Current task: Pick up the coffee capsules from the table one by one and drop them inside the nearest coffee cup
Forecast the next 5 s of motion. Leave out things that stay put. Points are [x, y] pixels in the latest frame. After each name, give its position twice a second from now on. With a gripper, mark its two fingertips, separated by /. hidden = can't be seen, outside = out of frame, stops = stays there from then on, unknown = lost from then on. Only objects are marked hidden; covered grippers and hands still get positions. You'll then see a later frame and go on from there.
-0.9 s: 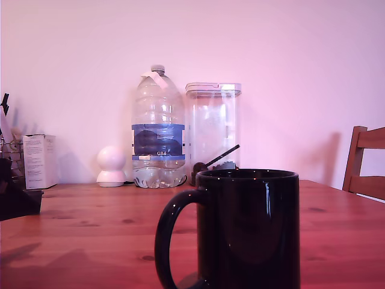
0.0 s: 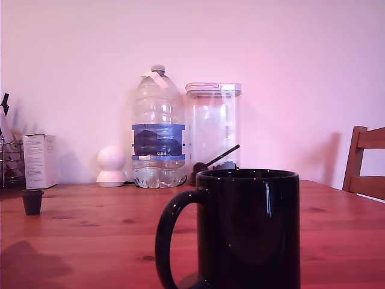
small black coffee capsule: [32, 202] [32, 202] [32, 202] [32, 202] [32, 202] [32, 202] [32, 202] [39, 198] [52, 174] [66, 138] [79, 105]
black robot gripper: outside outside outside outside [26, 209]/[42, 193] [38, 207]/[48, 191] [43, 207]/[52, 192] [51, 204]/[54, 190] [66, 181]/[64, 169] [80, 147]/[76, 137] [94, 116]/[89, 113]

